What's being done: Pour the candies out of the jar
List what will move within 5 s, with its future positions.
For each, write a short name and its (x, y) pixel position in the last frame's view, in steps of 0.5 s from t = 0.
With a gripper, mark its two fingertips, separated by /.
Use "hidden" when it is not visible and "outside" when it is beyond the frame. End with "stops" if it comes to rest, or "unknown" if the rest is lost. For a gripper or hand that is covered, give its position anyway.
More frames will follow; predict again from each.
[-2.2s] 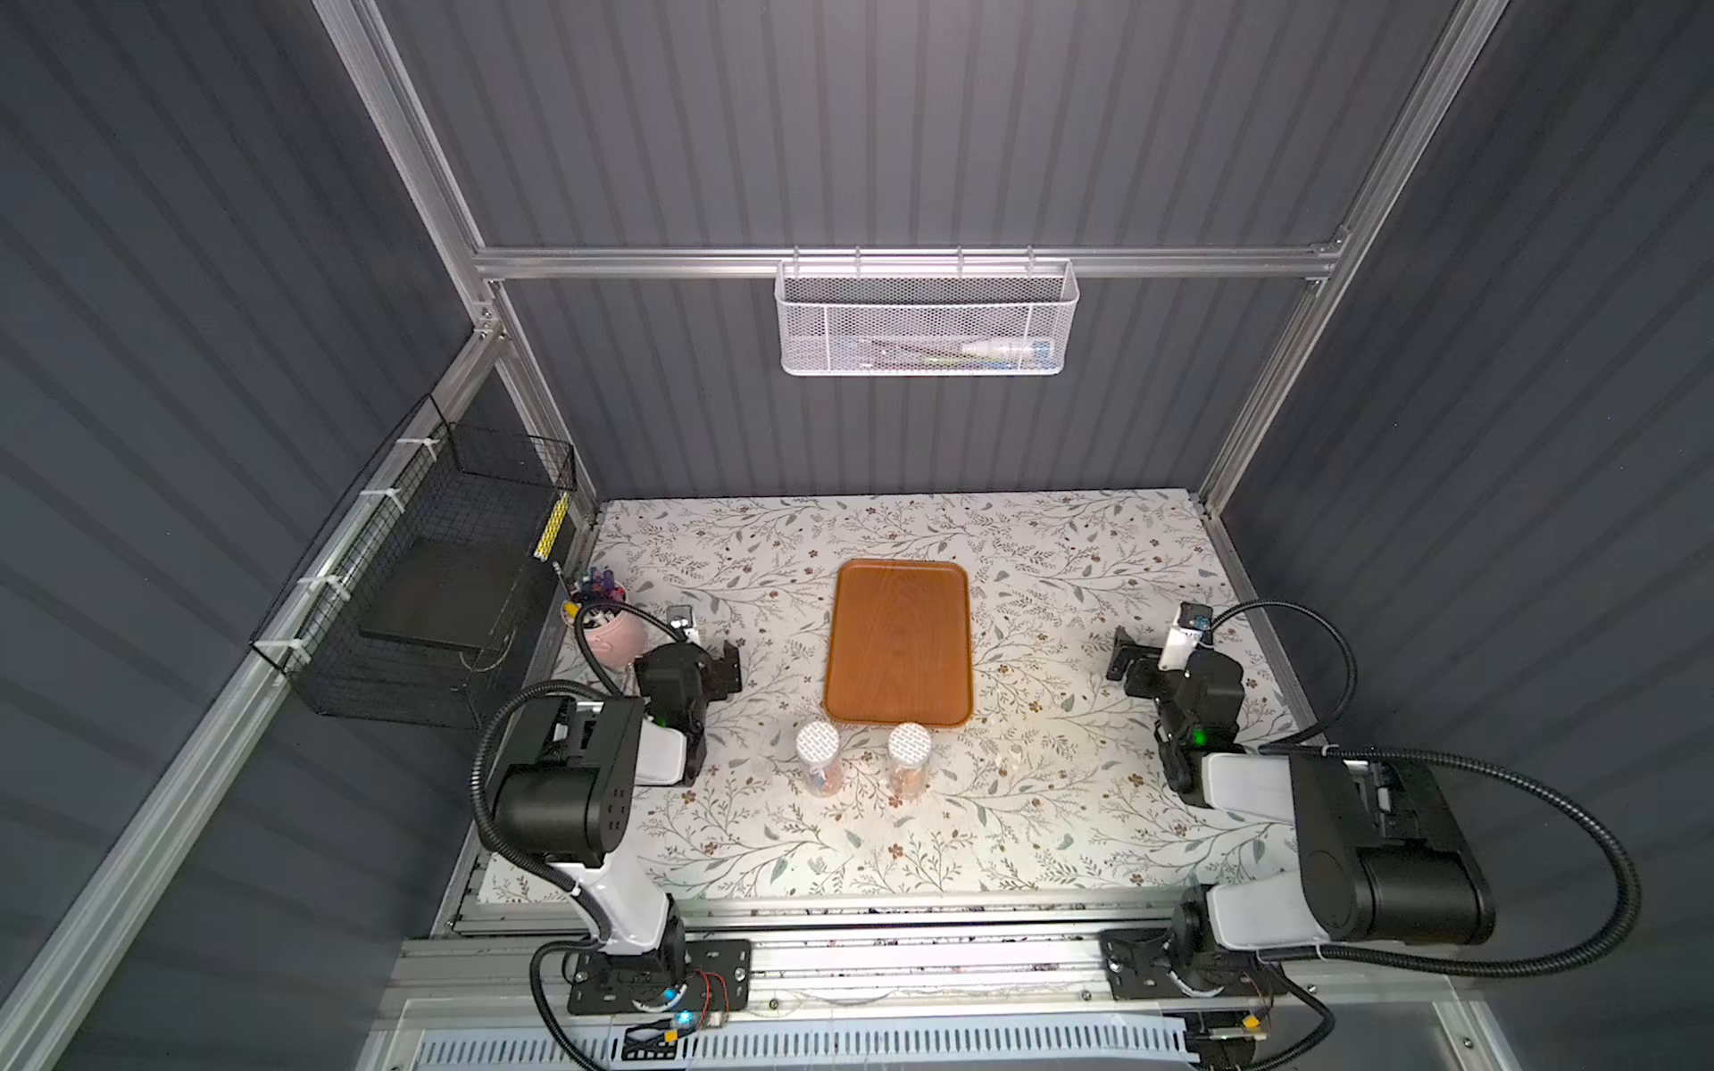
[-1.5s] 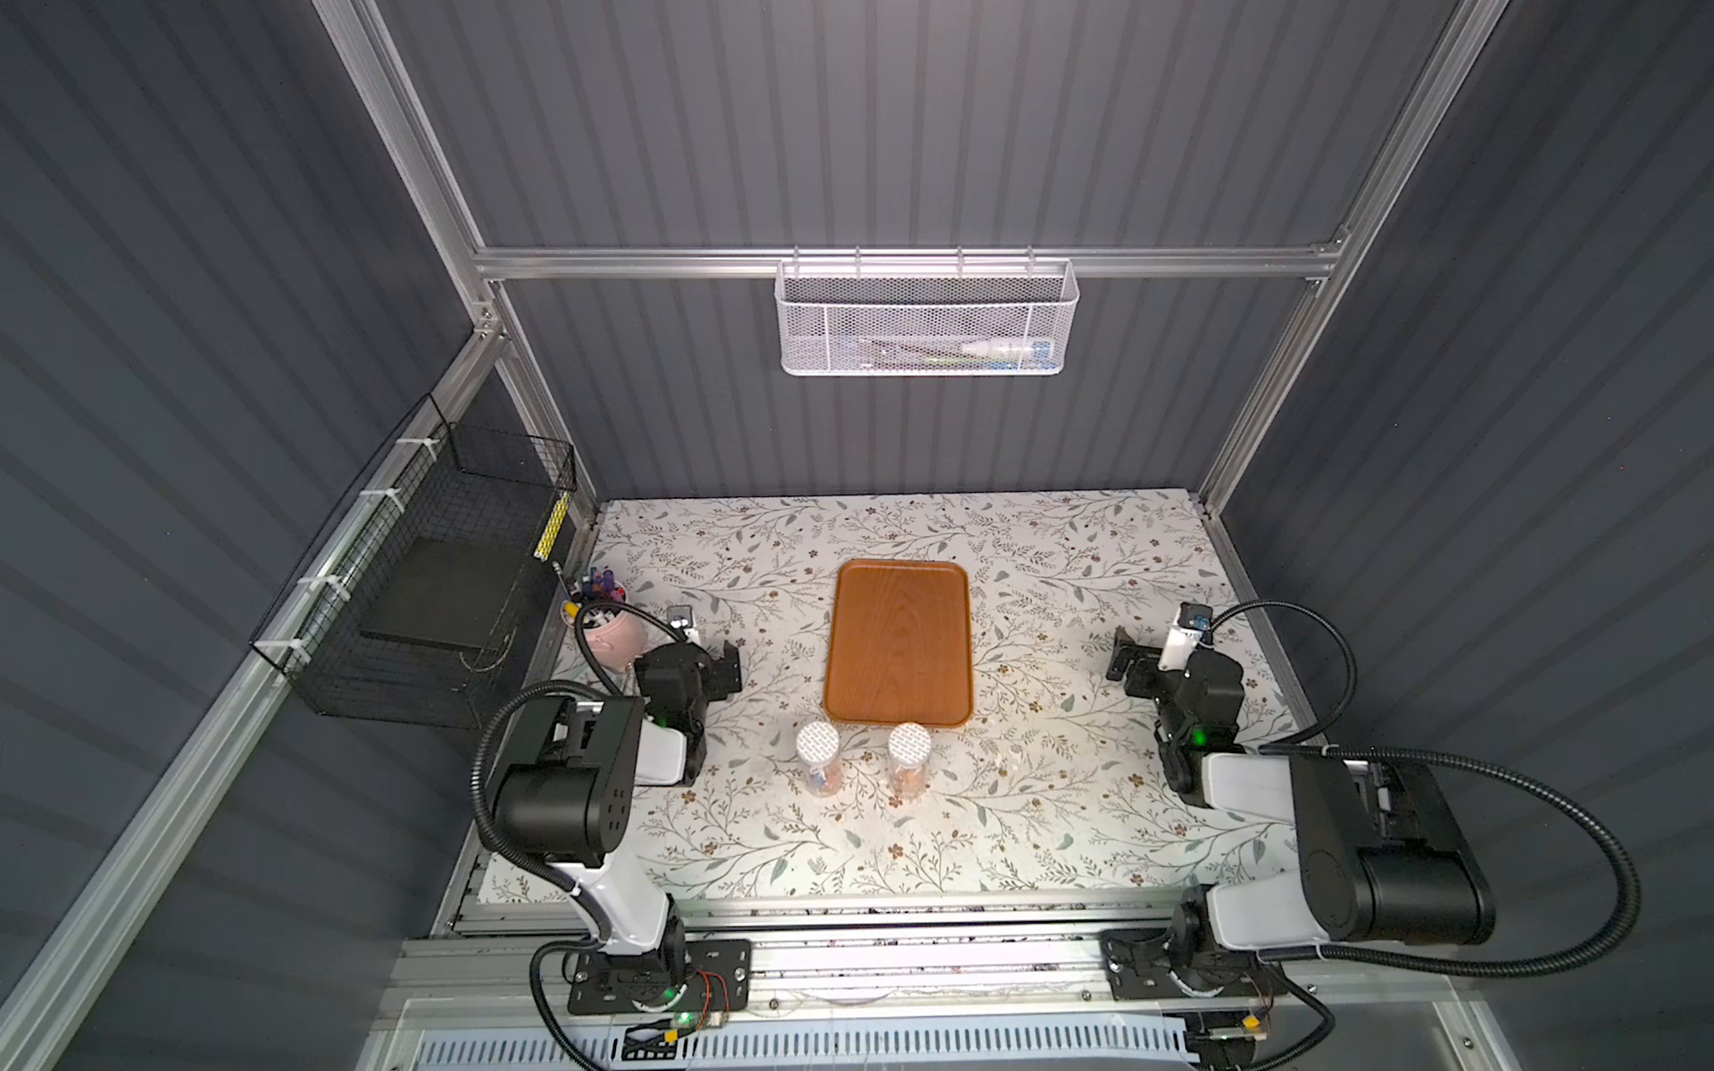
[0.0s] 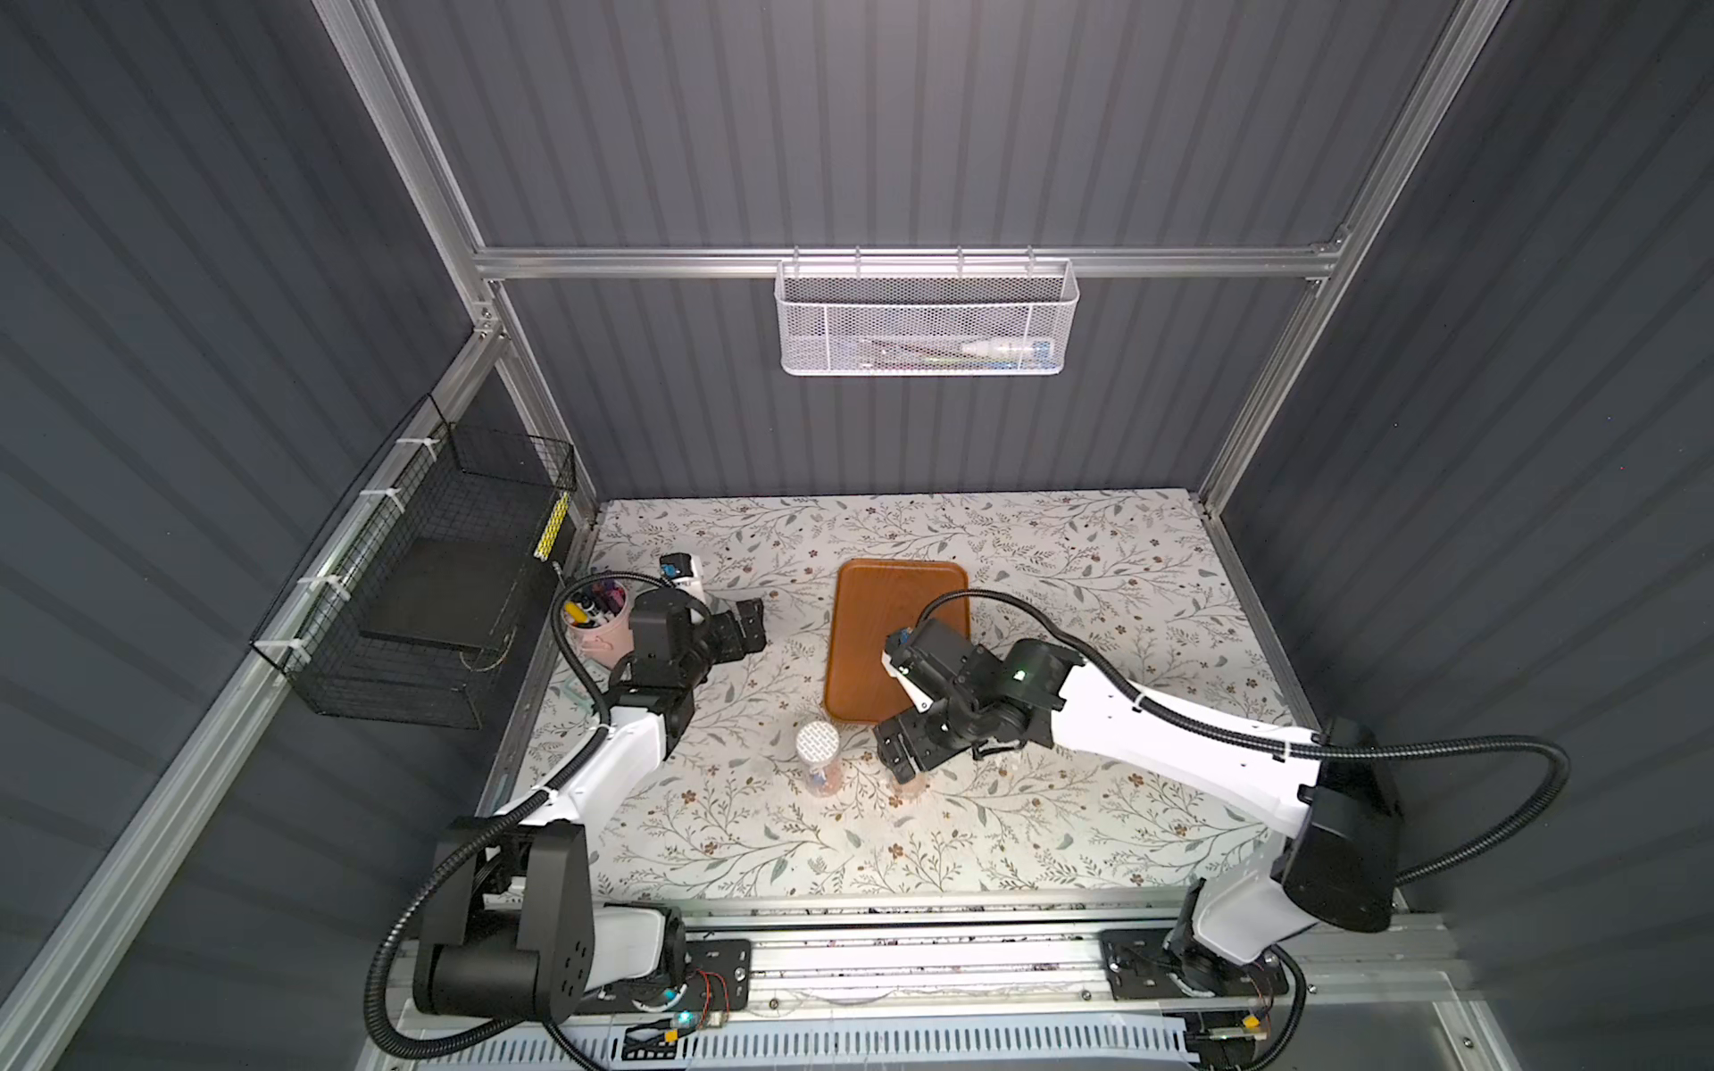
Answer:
clear candy jar: (908, 768) (908, 768) hidden hidden hidden (945, 637) (940, 641) (934, 644) (931, 644) (931, 628) (938, 625)
robot's left gripper: (698, 615)/(759, 604) (698, 617)/(759, 605) (698, 618)/(759, 606) (739, 602)/(800, 597) (865, 603)/(915, 638) (916, 630)/(951, 676) (929, 630)/(957, 669) (938, 641)/(957, 669) (937, 641)/(957, 668) (933, 631)/(956, 655) (936, 626)/(963, 649)
robot's right gripper: (876, 748)/(934, 717) (868, 762)/(917, 738) (883, 758)/(917, 741) (927, 660)/(960, 648) (954, 623)/(982, 611) (945, 633)/(962, 622) (934, 639)/(949, 630) (932, 638)/(947, 629) (926, 637)/(945, 628) (948, 613)/(984, 613) (942, 587)/(972, 599)

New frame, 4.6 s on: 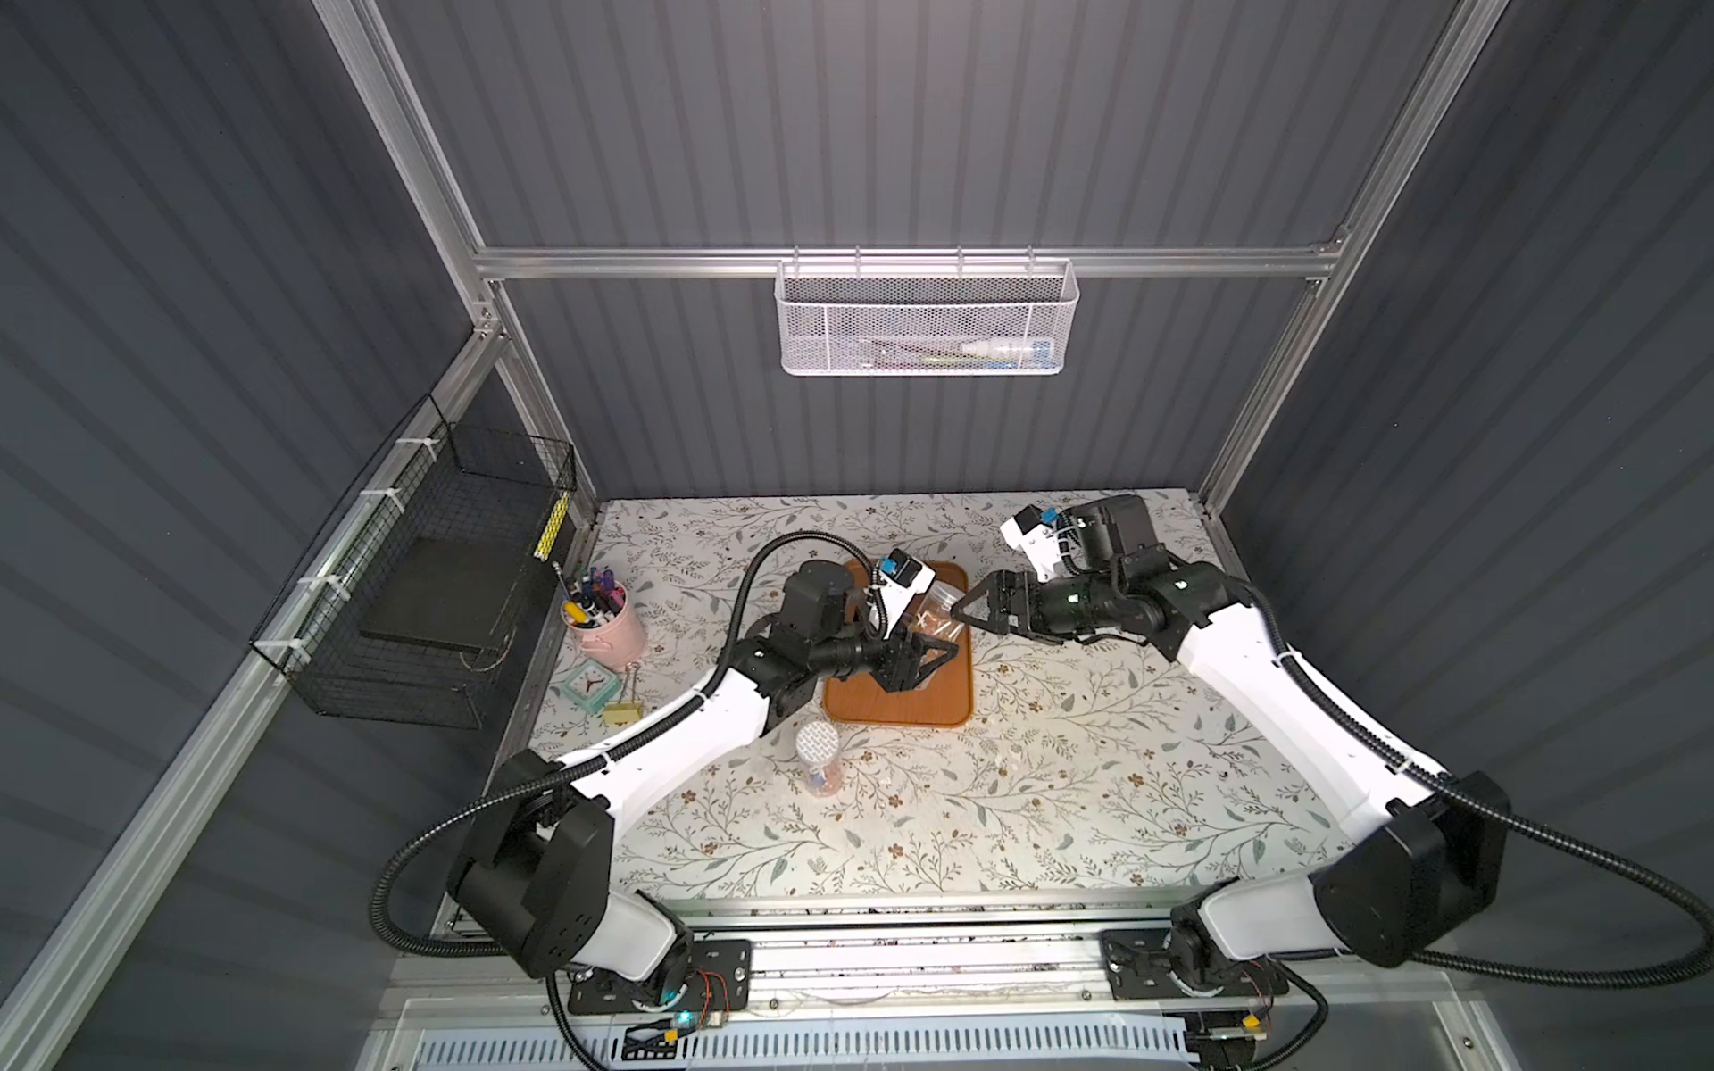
robot's right gripper: (953, 610)/(988, 614) (940, 585)/(968, 596) (936, 583)/(958, 589) (941, 592)/(954, 586) (945, 585)/(973, 581) (939, 589)/(967, 589) (950, 598)/(967, 592) (943, 590)/(966, 581) (935, 584)/(965, 581) stops

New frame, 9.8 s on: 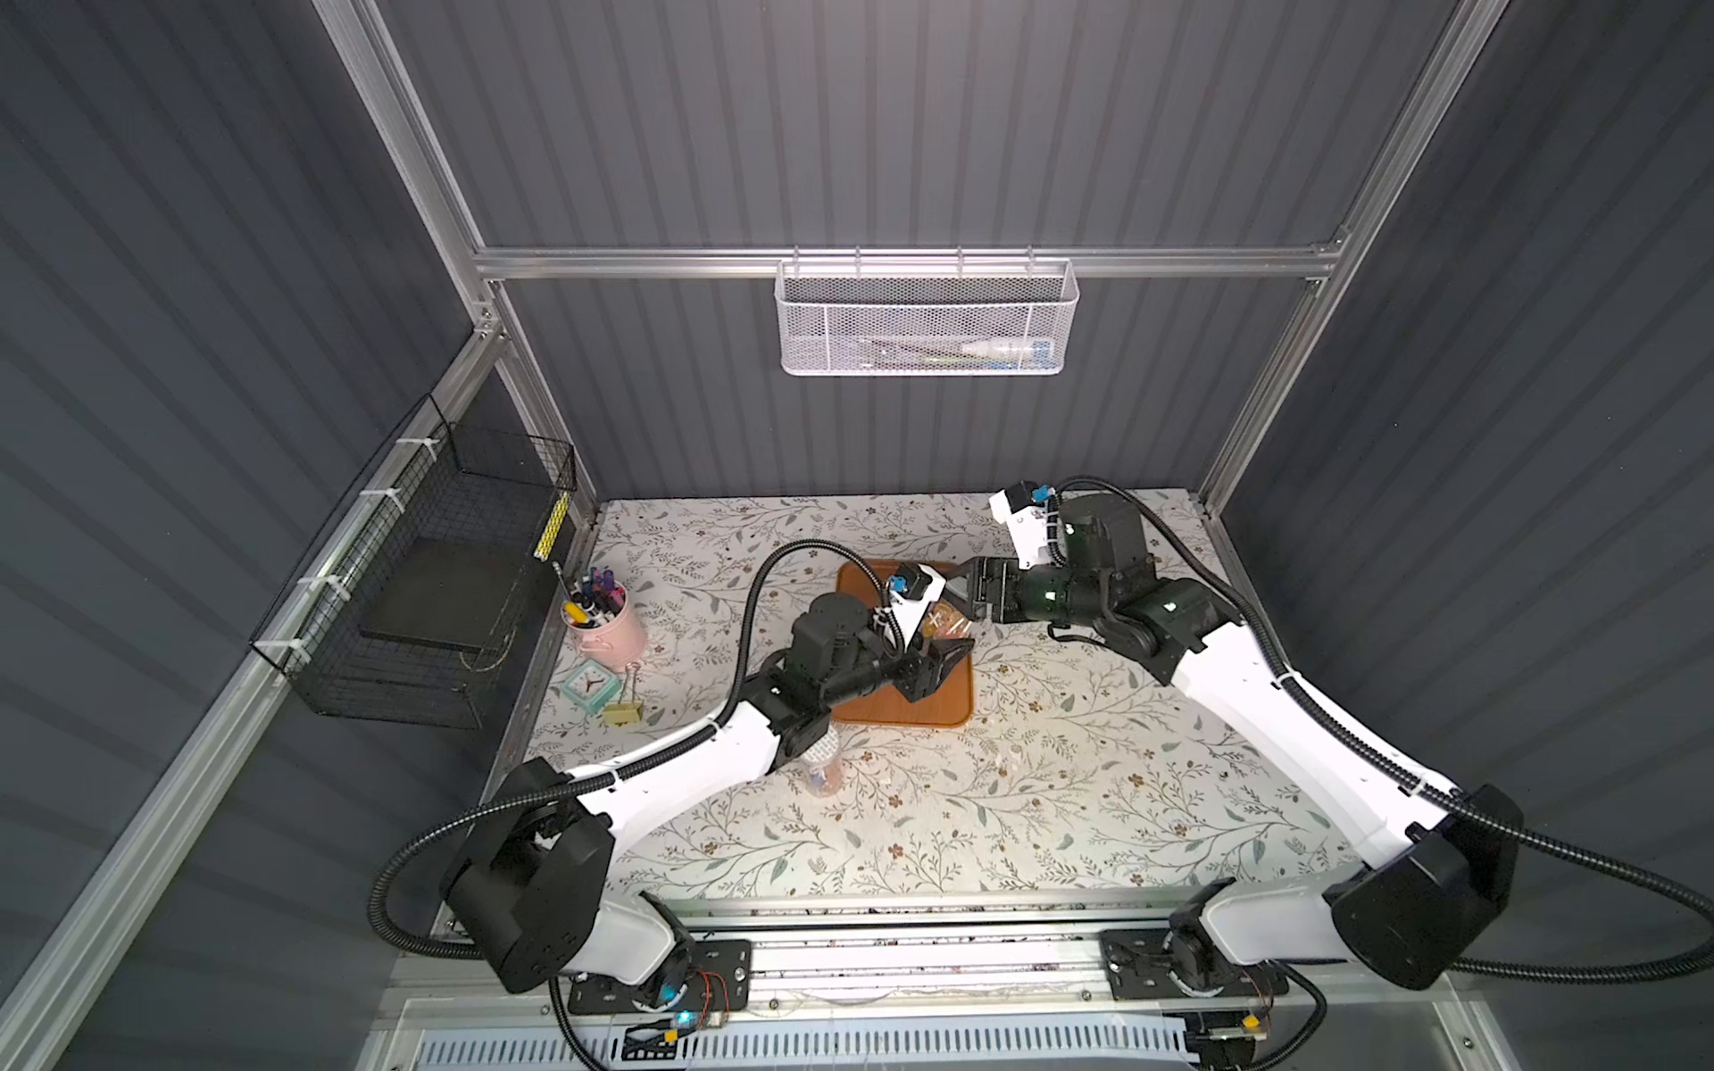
robot's left gripper: (944, 618)/(973, 644) (943, 613)/(972, 639) (969, 612)/(991, 642) (989, 622)/(1001, 652) (987, 629)/(1003, 660) (952, 606)/(979, 632) (947, 607)/(975, 633) (947, 611)/(975, 636) (952, 615)/(979, 642) (962, 620)/(986, 648) (977, 616)/(989, 645)

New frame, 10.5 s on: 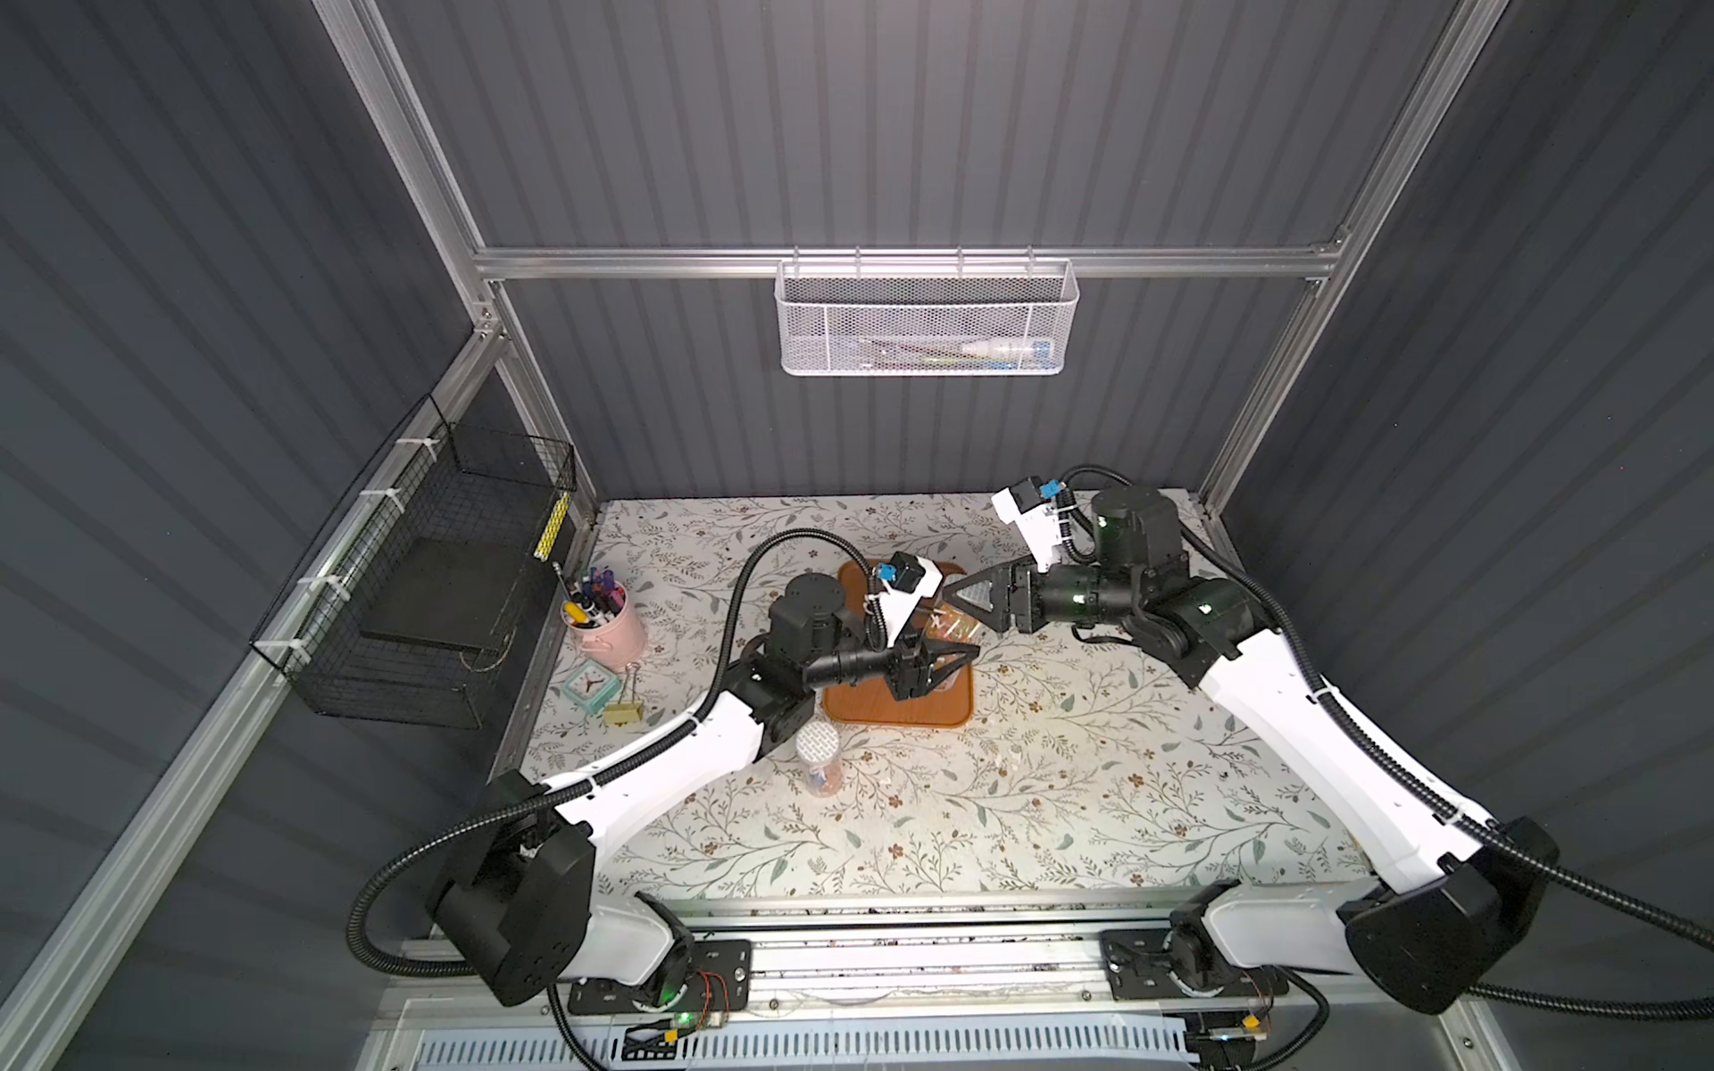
white patterned jar lid: (967, 594) (969, 591) (971, 589) (976, 587) (979, 579) (978, 569) (975, 562) (975, 572) (975, 572) (983, 553) (996, 538)
robot's right gripper: (946, 594)/(965, 582) (949, 592)/(968, 577) (956, 595)/(968, 575) (962, 599)/(972, 578) (973, 592)/(977, 567) (972, 585)/(977, 560) (966, 571)/(980, 551) (956, 578)/(977, 552) (975, 583)/(988, 553) (982, 565)/(995, 538) (1006, 550)/(1032, 531)

